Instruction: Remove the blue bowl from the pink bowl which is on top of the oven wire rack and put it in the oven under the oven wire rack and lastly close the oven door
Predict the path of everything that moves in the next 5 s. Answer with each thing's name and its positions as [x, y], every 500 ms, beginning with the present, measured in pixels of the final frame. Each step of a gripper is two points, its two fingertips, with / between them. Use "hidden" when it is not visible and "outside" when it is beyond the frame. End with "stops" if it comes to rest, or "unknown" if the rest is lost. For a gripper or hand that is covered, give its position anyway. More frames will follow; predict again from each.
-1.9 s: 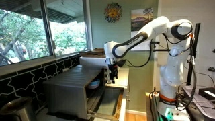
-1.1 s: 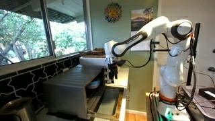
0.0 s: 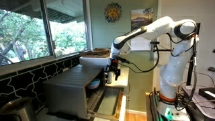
gripper: [116, 80]/[107, 78] [117, 82]/[108, 79] [112, 82]/[102, 77] [107, 84]/[98, 77] [106, 85]/[97, 77] [106, 85]/[97, 77] [108, 88]/[99, 81] [107, 87]/[98, 80] [105, 86]/[98, 79] [103, 85]/[98, 80] [101, 84]/[98, 81]

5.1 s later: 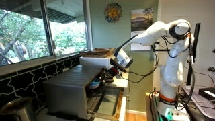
blue bowl: [93, 84] [93, 83] [92, 83] [94, 81] [97, 81] [100, 81] [107, 82] [112, 87] [109, 90] [106, 92] [103, 92]
gripper: [100, 84]/[99, 82] [99, 82]/[99, 82] [98, 81]/[98, 81] [101, 82]/[100, 81] [103, 80]/[102, 80] [108, 80]/[108, 80] [117, 80]/[116, 80] [122, 84]/[122, 83] [119, 91]/[118, 91] [113, 91]/[113, 91] [109, 90]/[109, 90]

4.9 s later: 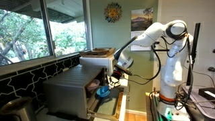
blue bowl: [103, 92] [102, 92] [101, 92] stops
gripper: [110, 90]/[109, 90] [108, 90]/[107, 90] [108, 90]/[108, 90] [107, 90]/[107, 90] [105, 92]/[103, 91] [108, 92]/[101, 86] [112, 88]/[104, 82] [117, 88]/[109, 82] [114, 88]/[108, 84] [121, 90]/[111, 86] [124, 91]/[113, 89]

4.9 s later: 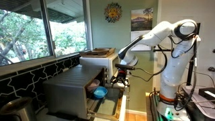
blue bowl: [100, 92] [100, 92] [100, 93] [96, 94] [93, 95] stops
gripper: [124, 91]/[113, 88] [120, 92]/[110, 90] [118, 93]/[109, 91] [114, 93]/[105, 91] [108, 93]/[100, 90] [109, 93]/[100, 90] [118, 90]/[107, 87] [124, 85]/[114, 82] [124, 83]/[115, 80] [124, 82]/[117, 79] [124, 85]/[119, 82]

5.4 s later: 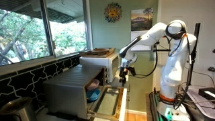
glass oven door: [110, 102] [110, 102] [110, 102] [109, 101] [108, 98] [106, 94] [103, 91] [101, 90] [99, 90] stops
gripper: [123, 87]/[121, 83] [123, 88]/[121, 83] [123, 87]/[121, 82] [124, 90]/[122, 85] [122, 85]/[120, 77] [119, 78]/[118, 69] [116, 74]/[116, 65] [112, 72]/[112, 62] [110, 68]/[111, 59] [113, 69]/[112, 61] [112, 71]/[110, 62]

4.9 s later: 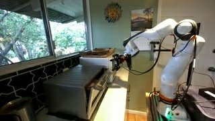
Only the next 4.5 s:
gripper: [113, 71]/[111, 62] [109, 71]/[106, 63] [106, 71]/[103, 63] [105, 72]/[102, 63] [105, 72]/[103, 64] [110, 70]/[107, 63] [119, 68]/[115, 64] [126, 61]/[123, 58] [129, 57]/[128, 56] [130, 56]/[129, 55]

